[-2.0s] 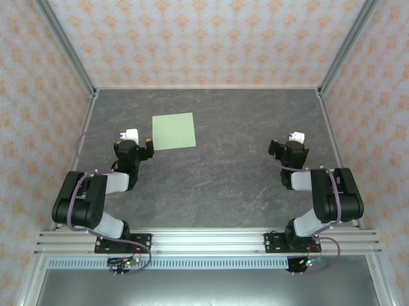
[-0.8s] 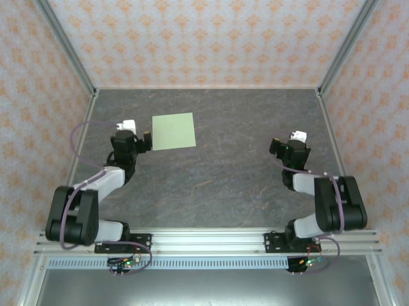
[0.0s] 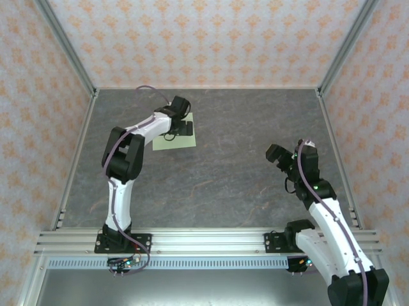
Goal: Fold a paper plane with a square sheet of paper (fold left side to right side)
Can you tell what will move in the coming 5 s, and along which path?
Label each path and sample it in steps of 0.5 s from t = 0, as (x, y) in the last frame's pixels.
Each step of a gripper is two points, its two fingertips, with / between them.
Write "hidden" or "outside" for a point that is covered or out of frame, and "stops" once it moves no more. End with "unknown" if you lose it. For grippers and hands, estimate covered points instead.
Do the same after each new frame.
light green square paper: (174, 131) (174, 131) (175, 138) (185, 152) (196, 164) (198, 166) (198, 166) (199, 166) (199, 165) (196, 166) (213, 146)
robot's left gripper: (166, 131)/(186, 131) (167, 136)/(188, 135) (168, 141)/(188, 140) (179, 161)/(200, 161) (192, 173)/(214, 174) (177, 168)/(197, 164) (181, 176)/(198, 169) (182, 176)/(197, 169) (183, 175)/(197, 169) (176, 170)/(190, 163) (158, 156)/(169, 147)
robot's right gripper: (273, 149)/(292, 160) (273, 154)/(292, 166) (273, 156)/(292, 168) (275, 158)/(294, 169) (275, 159)/(294, 171) (245, 156)/(266, 162) (210, 142)/(231, 145) (204, 150)/(223, 151) (195, 157)/(214, 158) (199, 160)/(206, 160) (208, 138)/(213, 140)

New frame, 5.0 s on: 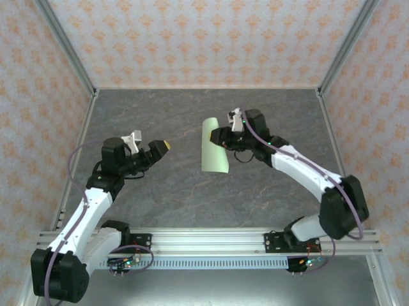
light green square paper: (213, 146) (205, 129) (200, 128) (201, 140) (202, 157) (201, 160) (205, 160) (209, 159) (211, 158) stops
robot's left gripper: (159, 156)/(169, 146) (163, 123)/(168, 120) (177, 123)/(179, 125) (179, 134)/(179, 134) (182, 161)/(183, 161) (184, 155)/(184, 155) (193, 156)/(199, 154) (202, 157)/(211, 153) (207, 154)/(211, 152) (207, 153)/(210, 153) (195, 155)/(205, 152)
robot's right gripper: (208, 138)/(213, 139) (202, 116)/(204, 116) (200, 119)/(201, 118) (221, 123)/(238, 123) (234, 152)/(249, 155) (214, 155)/(218, 157) (214, 156)/(218, 157) (214, 154)/(222, 157) (212, 144)/(219, 147) (213, 148)/(213, 149) (218, 150)/(218, 151)

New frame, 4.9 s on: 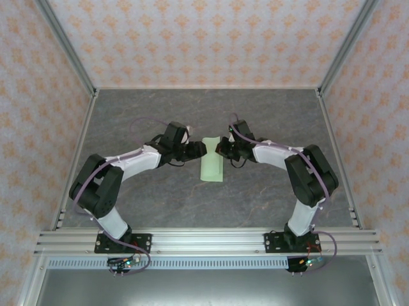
robot's left gripper: (196, 154)/(205, 151) (198, 158)/(208, 155) (202, 159)/(210, 156) stops
robot's right gripper: (217, 151)/(217, 151) (219, 154)/(219, 154) (218, 153)/(222, 155) (228, 139)/(239, 143) (235, 142)/(248, 147) (236, 145)/(249, 150) (235, 148)/(248, 153) (234, 148)/(246, 154) (232, 150)/(244, 156) (226, 156)/(228, 157) (220, 158)/(221, 159)

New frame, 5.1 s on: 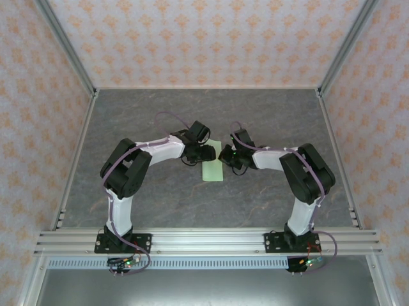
robot's left gripper: (202, 160)/(212, 158) (200, 159)/(212, 158) (208, 148)/(215, 147) (205, 156)/(215, 154) (202, 161)/(212, 159) stops
robot's right gripper: (220, 159)/(221, 159) (221, 159)/(222, 159) (221, 159)/(222, 160) (221, 159)/(221, 160) (220, 159)/(221, 160) (221, 159)/(224, 160) (225, 152)/(229, 154) (225, 152)/(228, 154) (222, 154)/(226, 155) (220, 153)/(223, 154) (219, 159)/(220, 160)

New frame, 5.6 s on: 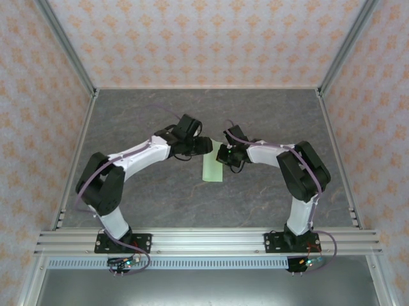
robot's left gripper: (198, 150)/(209, 148) (206, 154)/(212, 153) (206, 161)/(209, 160) (198, 164)/(201, 164) (200, 160)/(202, 159) (207, 162)/(209, 162) (207, 163)/(209, 163) (207, 163)/(209, 163) (203, 169)/(205, 169) (202, 176)/(204, 176) (198, 185)/(200, 185)
robot's right gripper: (219, 160)/(220, 161) (218, 160)/(220, 160) (219, 160)/(220, 160) (219, 160)/(219, 160) (219, 160)/(219, 160) (218, 160)/(219, 160) (218, 149)/(218, 150) (210, 147)/(211, 147) stops

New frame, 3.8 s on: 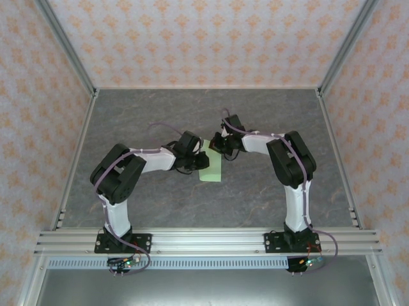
robot's left gripper: (206, 165)/(208, 164) (202, 173)/(203, 173) (200, 181)/(202, 180) (200, 168)/(203, 167) (205, 167)/(207, 167) (207, 170)/(209, 170) (207, 170)/(209, 170) (210, 162)/(213, 162) (207, 161)/(209, 161) (205, 157)/(208, 156) (204, 151)/(207, 150)
robot's right gripper: (211, 148)/(211, 148) (211, 148)/(211, 149) (211, 149)/(211, 149) (211, 149)/(211, 149) (210, 149)/(211, 149) (216, 139)/(221, 140) (215, 173)/(216, 173) stops

